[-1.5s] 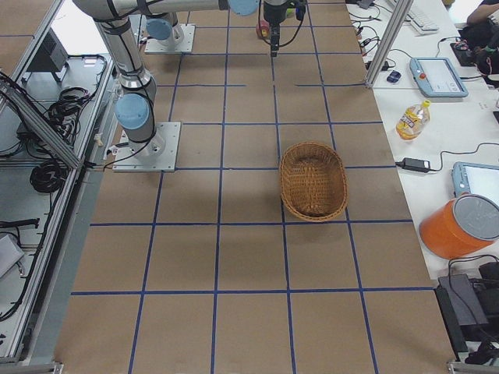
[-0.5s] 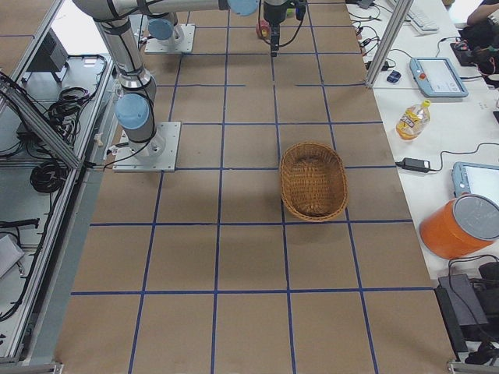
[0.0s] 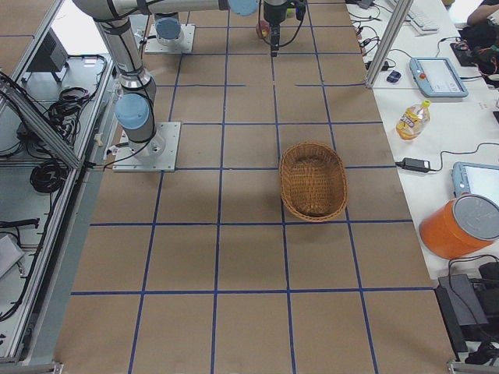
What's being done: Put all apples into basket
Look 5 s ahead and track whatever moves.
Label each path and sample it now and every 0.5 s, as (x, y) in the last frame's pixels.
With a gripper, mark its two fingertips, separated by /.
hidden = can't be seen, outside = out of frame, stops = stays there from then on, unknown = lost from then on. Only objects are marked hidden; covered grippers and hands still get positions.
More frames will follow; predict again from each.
red-yellow apple: (263, 30) (263, 30) (263, 30) (263, 29) (265, 29) (269, 36) (276, 54) (277, 75) stops
robot's left gripper: outside/(268, 4) (269, 10)/(269, 18) (264, 17)/(265, 24) (262, 22)/(264, 30) (264, 25)/(265, 30) (275, 30)/(277, 35) (281, 55)/(283, 60) (278, 69)/(279, 75) (284, 44)/(287, 53) outside/(282, 4) outside
robot's right gripper: (273, 40)/(274, 56) (273, 40)/(274, 56) (274, 39)/(274, 55) (274, 39)/(274, 55) (274, 40)/(274, 56) (273, 40)/(274, 56) (273, 40)/(273, 56) (273, 40)/(273, 56) (275, 44)/(275, 60) (284, 45)/(285, 60) (282, 48)/(282, 60)

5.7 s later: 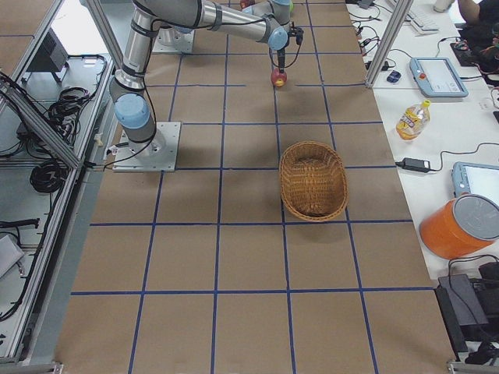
red-yellow apple: (278, 77) (278, 77) (279, 76) (285, 76) (294, 96) (301, 137) (302, 178) (303, 193) (305, 202) stops
dark red apple: (247, 3) (247, 3) (247, 3) (247, 3) (247, 2) (251, 4) (261, 9) (268, 30) (273, 56) (274, 66) (275, 74)
robot's left gripper: outside outside outside/(254, 3) outside/(252, 5) (247, 1)/(252, 7) outside/(251, 2) (261, 2)/(264, 9) (273, 26)/(274, 33) (276, 51)/(276, 58) (274, 66)/(275, 74) (276, 61)/(278, 70)
robot's right gripper: (281, 63)/(282, 74) (281, 67)/(282, 78) (280, 72)/(281, 80) (286, 65)/(286, 73) (300, 86)/(299, 96) (303, 133)/(302, 147) (303, 176)/(304, 191) (309, 187)/(310, 203) (306, 172)/(308, 194) (303, 139)/(306, 159) (298, 105)/(299, 122)

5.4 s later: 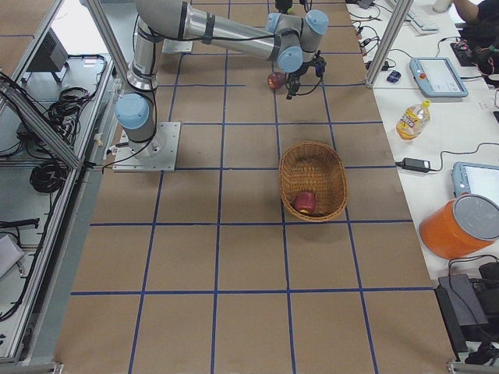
dark red apple: (276, 80) (275, 81) (275, 79) (274, 77) (274, 75) (285, 86) (300, 105) (304, 138) (308, 171) (302, 178) (298, 176)
green apple: (285, 7) (285, 7) (285, 7) (285, 7) (285, 7) (287, 5) (289, 2) (293, 16) (297, 30) (289, 59) hidden
robot's left gripper: (283, 31)/(285, 40) outside/(283, 1) outside outside/(282, 2) outside/(281, 7) (287, 4)/(280, 11) (290, 0)/(284, 6) (292, 7)/(288, 12) (295, 32)/(295, 38) (287, 58)/(290, 65) (280, 68)/(283, 76)
robot's right gripper: (289, 85)/(289, 99) (278, 71)/(279, 85) (277, 73)/(280, 86) (272, 70)/(275, 83) (271, 72)/(273, 84) (281, 70)/(282, 83) (300, 100)/(299, 115) (307, 140)/(309, 157) (307, 171)/(310, 188) (304, 166)/(307, 187) (300, 138)/(305, 158)

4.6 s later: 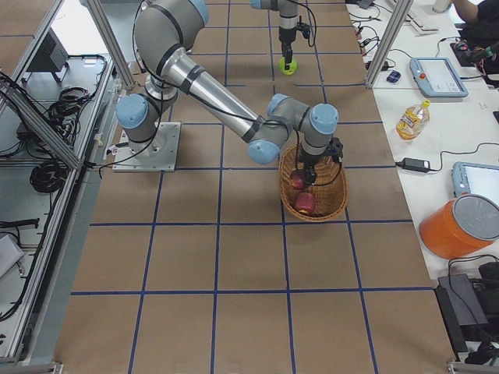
dark red apple: (300, 179) (298, 175) (297, 172) (296, 169) stops
green apple: (288, 65) hidden hidden hidden (281, 79) (282, 78) (285, 77) (288, 77) (298, 105) (303, 137) (302, 164)
robot's left gripper: (286, 61)/(288, 68) (280, 67)/(283, 76) (288, 39)/(290, 48) outside/(282, 3) outside outside stops
robot's right gripper: (303, 163)/(306, 183) (300, 130)/(305, 149) (293, 95)/(297, 112) (283, 66)/(285, 80) (281, 63)/(283, 76) (281, 70)/(283, 83) (279, 75)/(281, 86) (287, 74)/(288, 85) (300, 101)/(300, 115) (302, 148)/(304, 165) (302, 168)/(303, 185)

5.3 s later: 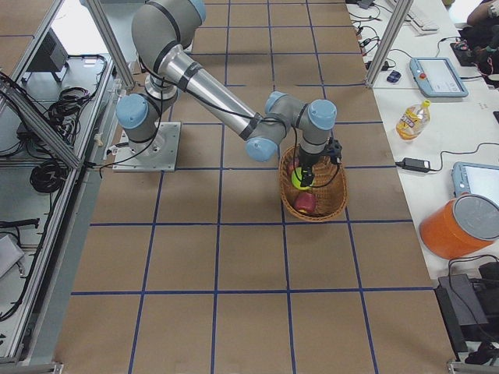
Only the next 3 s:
robot's right gripper: (301, 166)/(303, 186) (296, 144)/(299, 164) (285, 83)/(288, 100) (273, 45)/(274, 61) (270, 42)/(271, 57) stops

